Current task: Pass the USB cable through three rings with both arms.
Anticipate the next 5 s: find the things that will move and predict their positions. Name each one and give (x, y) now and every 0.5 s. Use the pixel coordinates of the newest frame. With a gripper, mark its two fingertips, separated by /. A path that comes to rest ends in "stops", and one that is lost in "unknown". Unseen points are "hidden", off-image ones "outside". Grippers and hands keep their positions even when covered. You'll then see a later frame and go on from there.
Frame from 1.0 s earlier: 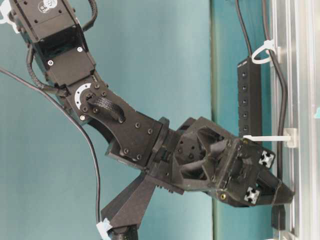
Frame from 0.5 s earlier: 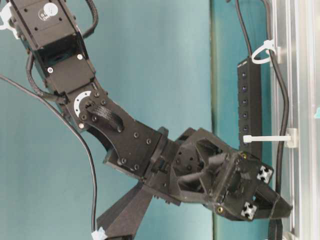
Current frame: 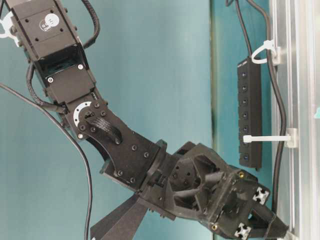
black robot gripper: (289, 230)/(285, 232) (287, 235)/(284, 236) (285, 239)/(282, 239) (285, 239)/(282, 239) (285, 239)/(282, 239) (293, 237)/(282, 237) (305, 232)/(282, 234) (277, 221)/(245, 206) (248, 204)/(220, 192) (230, 157)/(208, 150) (214, 122)/(196, 121)

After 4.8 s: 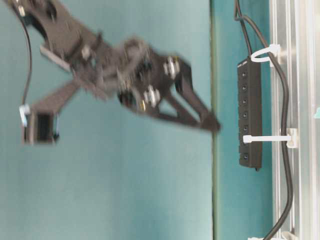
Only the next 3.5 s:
black robot gripper: (219, 127)/(201, 125) (206, 112)/(188, 113) (192, 97)/(175, 102) (179, 82)/(163, 90) (181, 80)/(164, 88) (183, 78)/(165, 87) (186, 76)/(168, 85) (188, 74)/(169, 83)

